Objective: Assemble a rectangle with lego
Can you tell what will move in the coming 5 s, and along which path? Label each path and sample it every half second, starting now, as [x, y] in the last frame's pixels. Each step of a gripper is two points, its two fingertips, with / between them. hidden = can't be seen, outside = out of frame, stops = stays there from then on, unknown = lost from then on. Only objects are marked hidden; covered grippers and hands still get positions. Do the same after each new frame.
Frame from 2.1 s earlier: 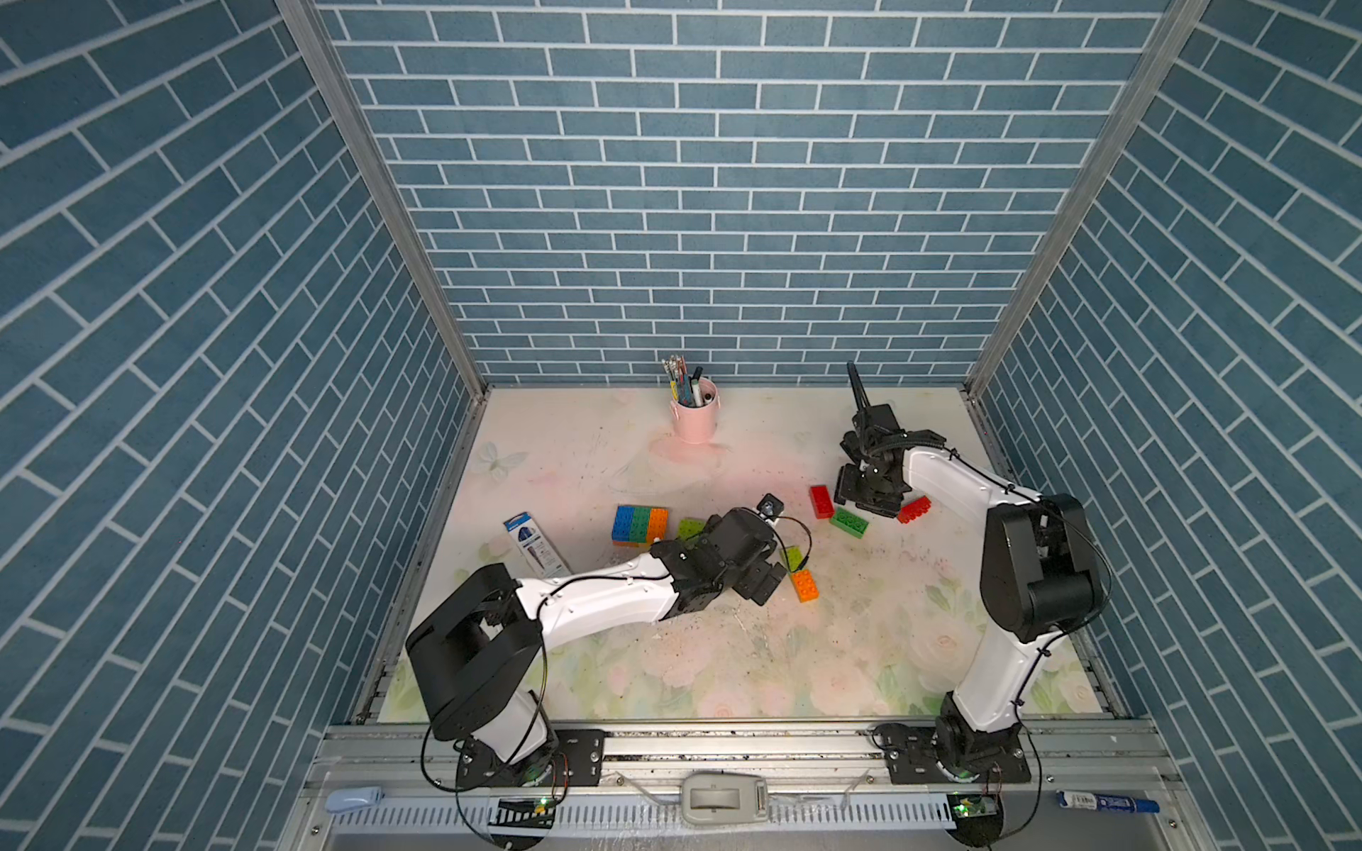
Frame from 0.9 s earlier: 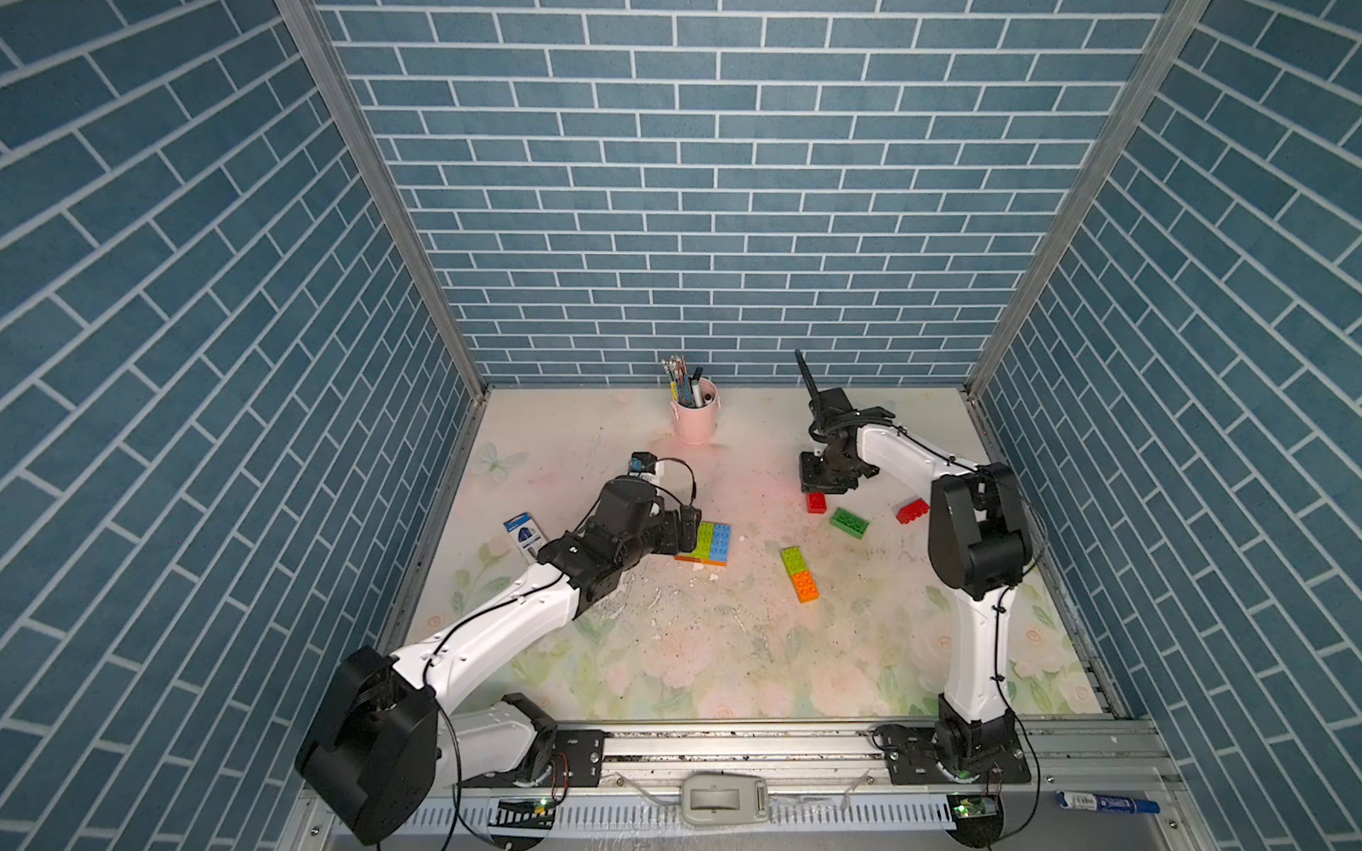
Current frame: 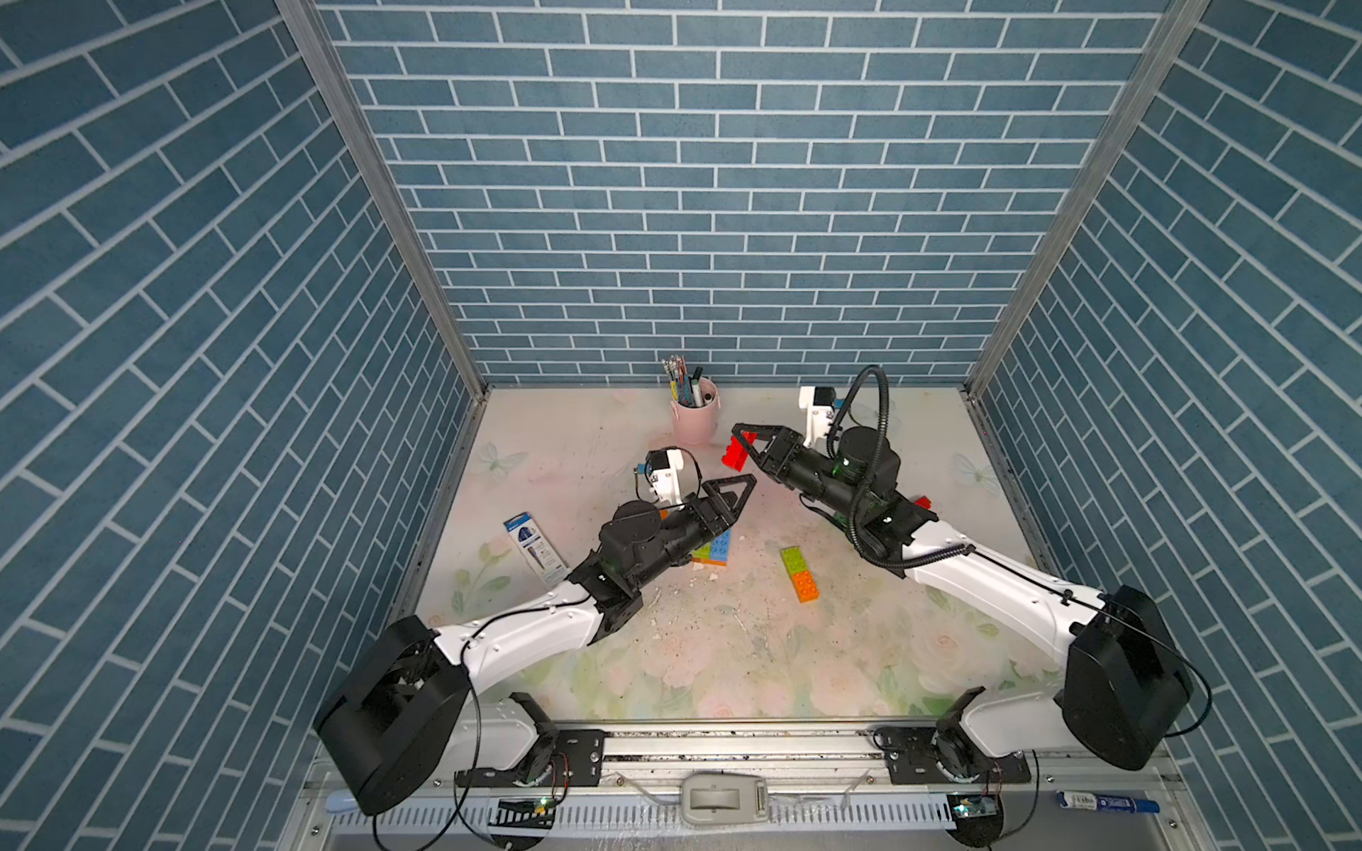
red lego brick: [736, 451] [735, 452] [730, 452] [742, 484] [771, 539] [774, 546] [777, 553] [764, 575] [736, 611] [746, 626] [751, 634]
robot's left gripper: [736, 494]/[753, 479] [734, 467]/[741, 457] [734, 455]/[737, 450] [718, 478]/[732, 480] [755, 546]/[768, 564] [768, 547]/[781, 565] [751, 544]/[771, 566] [665, 527]/[706, 548] [634, 527]/[675, 539] [642, 526]/[684, 540] [585, 527]/[637, 529]
robot's right gripper: [737, 427]/[743, 433] [733, 429]/[738, 435] [733, 426]/[735, 433] [767, 445]/[774, 460] [790, 522]/[808, 539] [773, 533]/[785, 548] [769, 525]/[774, 534] [750, 568]/[758, 573] [730, 593]/[741, 596] [756, 611]/[784, 610] [745, 635]/[781, 612]

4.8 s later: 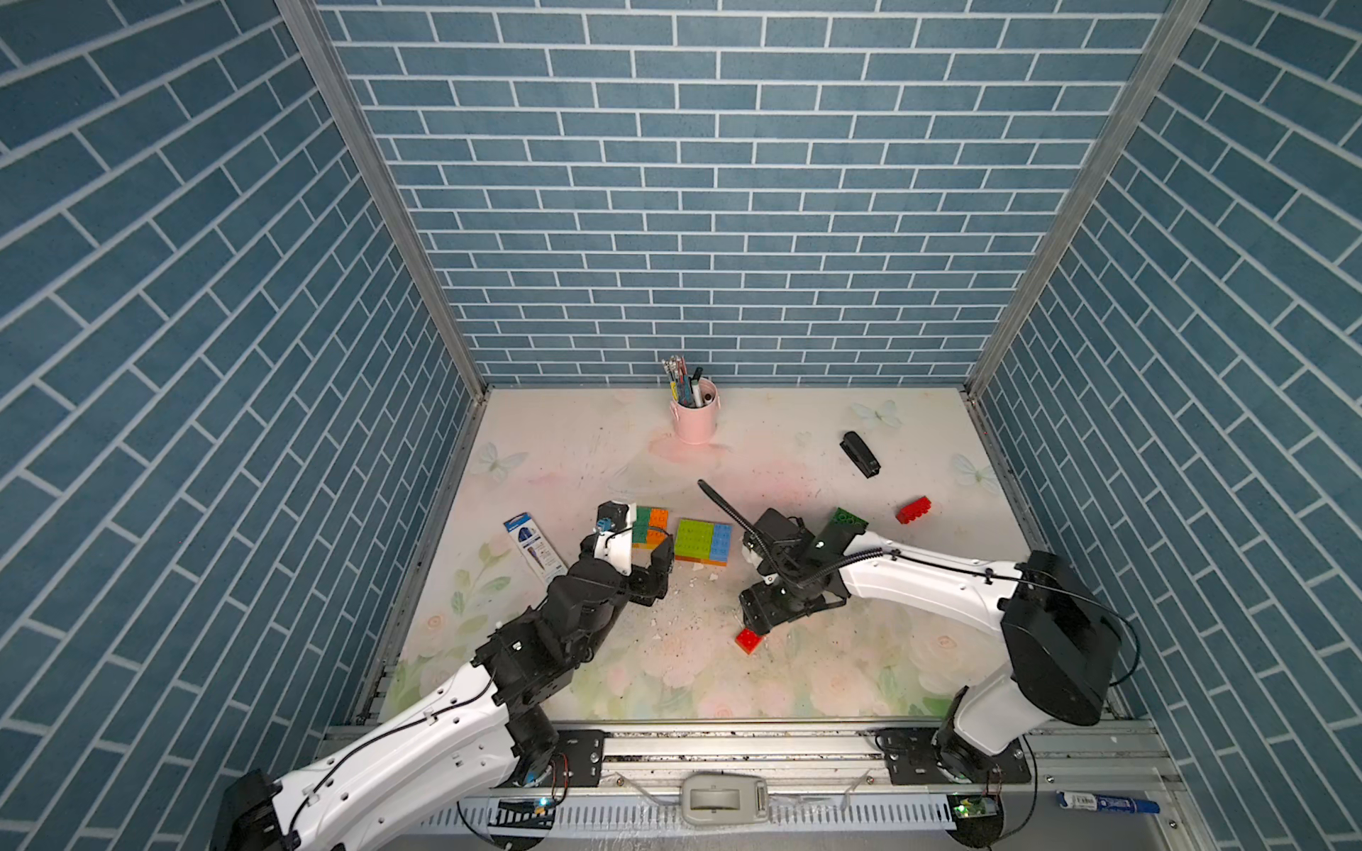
red lego brick: [751, 634] hidden hidden hidden hidden [809, 560] stops
robot's left gripper: [627, 527]/[671, 538] [567, 540]/[619, 535] [568, 543]/[620, 537] [585, 536]/[632, 535] [709, 561]/[749, 584] stops
robot's right gripper: [747, 624]/[784, 607] [739, 640]/[774, 615] [742, 640]/[770, 617] [758, 611]/[787, 592] [801, 557]/[831, 545] [793, 562]/[823, 551] stops

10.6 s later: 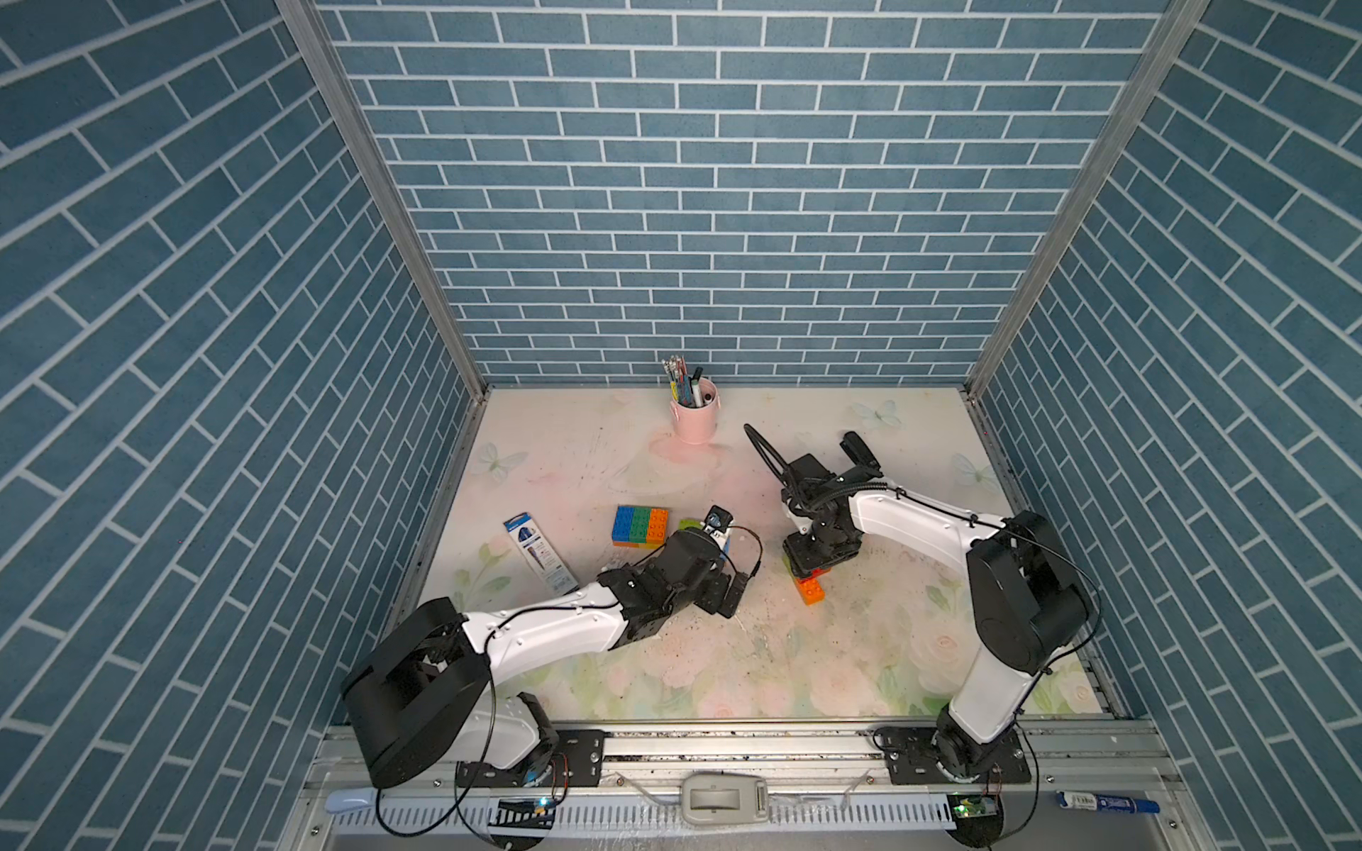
robot's left gripper: [699, 550]/[745, 578] [699, 550]/[745, 578] [709, 541]/[754, 570] [711, 541]/[756, 570] [711, 541]/[756, 570] [711, 541]/[756, 570] [711, 541]/[756, 570] [709, 542]/[754, 570] [707, 540]/[751, 569] [706, 539]/[751, 567] [696, 524]/[743, 550]
robot's right gripper: [797, 573]/[826, 560] [794, 573]/[824, 561] [794, 572]/[824, 562] [799, 569]/[829, 559] [796, 570]/[826, 560] [796, 573]/[826, 563] [797, 574]/[827, 564] [797, 576]/[827, 565] [797, 574]/[827, 563] [789, 578]/[831, 563] [834, 523]/[877, 525]

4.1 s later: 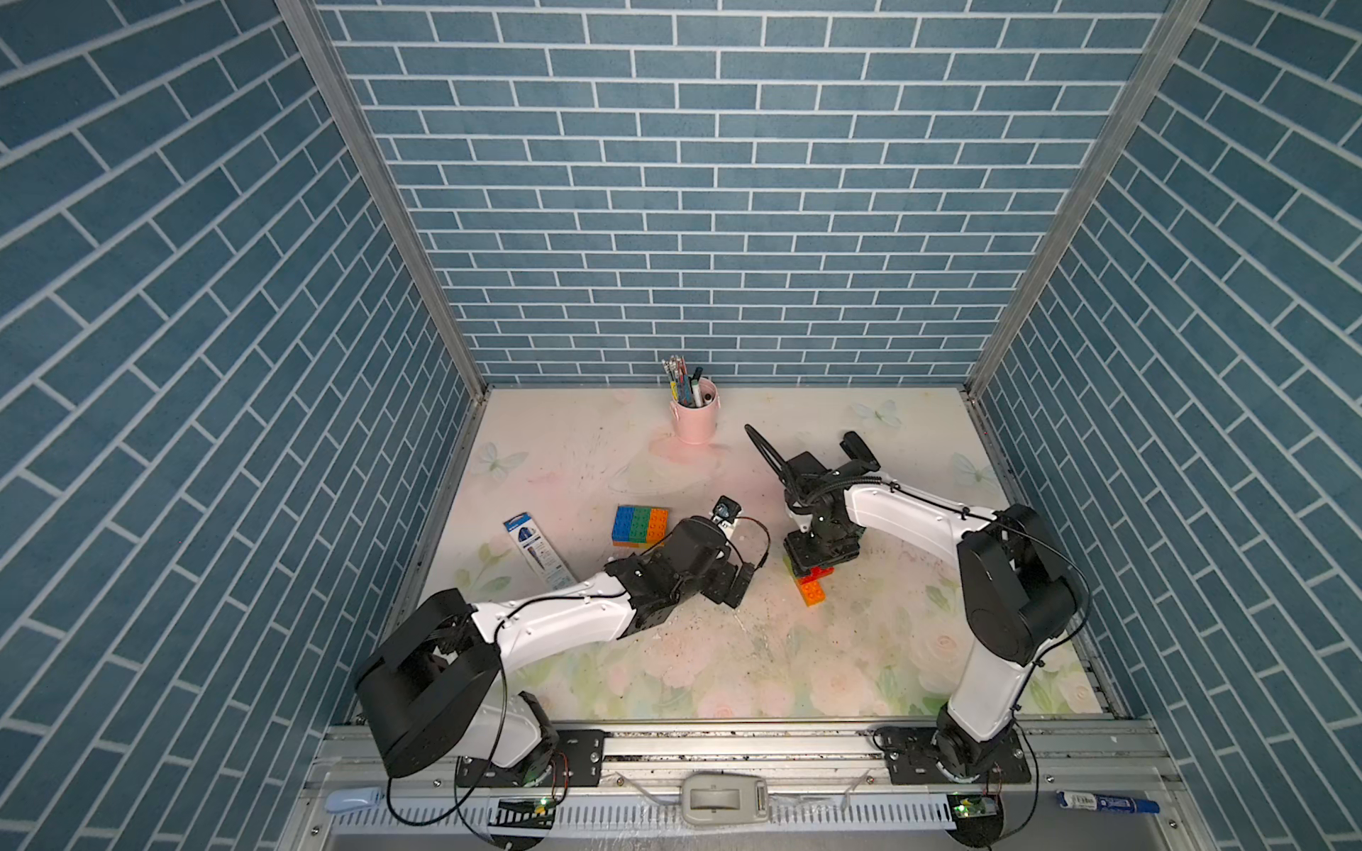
red lego brick: hidden hidden [913, 508] [912, 509] [902, 525] [893, 579] [887, 608] [880, 608] hidden hidden [851, 553]
robot's left gripper: [707, 540]/[751, 568] [706, 539]/[751, 567] [704, 522]/[750, 552] [745, 520]/[788, 556] [731, 521]/[774, 556] [684, 516]/[733, 545] [676, 523]/[725, 550] [713, 533]/[757, 566] [863, 602]/[898, 639] [862, 609]/[885, 632] [854, 600]/[864, 609]
robot's right gripper: [797, 574]/[827, 563] [788, 578]/[832, 563] [863, 510]/[906, 520] [904, 503]/[938, 521] [907, 509]/[917, 514] [899, 593]/[912, 593] [866, 606]/[885, 603] [872, 567]/[892, 572] [950, 526]/[965, 541] [936, 535]/[950, 549] [917, 548]/[932, 564]

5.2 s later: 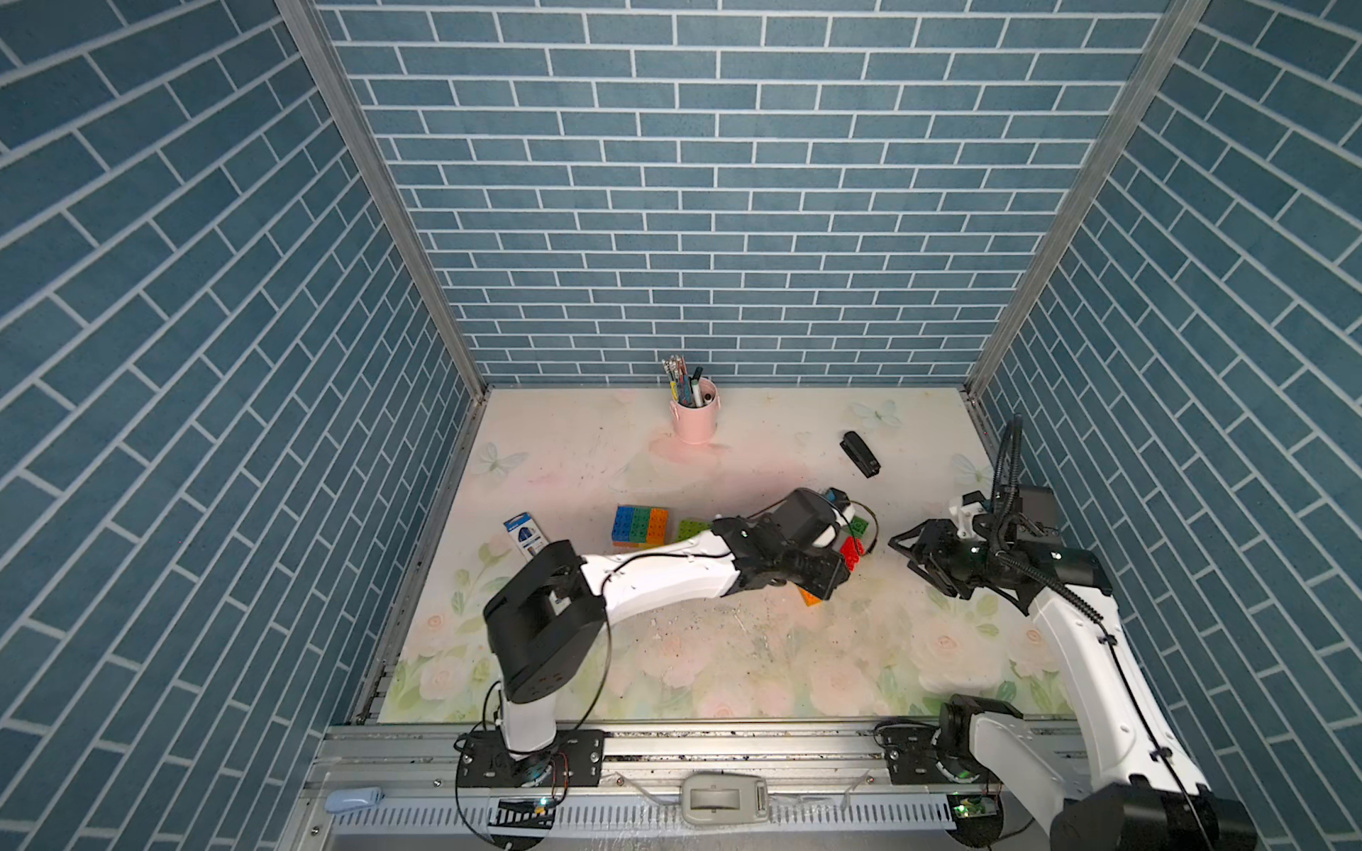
red lego brick: [851, 553] [856, 563] [868, 581] [894, 611] [907, 627] [899, 634] [882, 646] [881, 648] [880, 647] [853, 592] [822, 546]
robot's left gripper: [838, 572]/[849, 578] [848, 578]/[857, 583] [823, 573]/[854, 591] [758, 546]/[790, 565] [747, 538]/[779, 557] [747, 538]/[779, 558] [745, 541]/[777, 561] [745, 542]/[777, 561] [745, 543]/[776, 562] [690, 523]/[724, 534] [681, 523]/[716, 533]
robot's right gripper: [891, 542]/[908, 562] [850, 547]/[863, 562] [864, 561]/[877, 573] [912, 612]/[927, 627] [903, 606]/[927, 629] [879, 596]/[914, 617] [849, 633]/[903, 649] [860, 645]/[906, 654] [860, 646]/[900, 652] [834, 590]/[872, 589] [799, 541]/[832, 531]

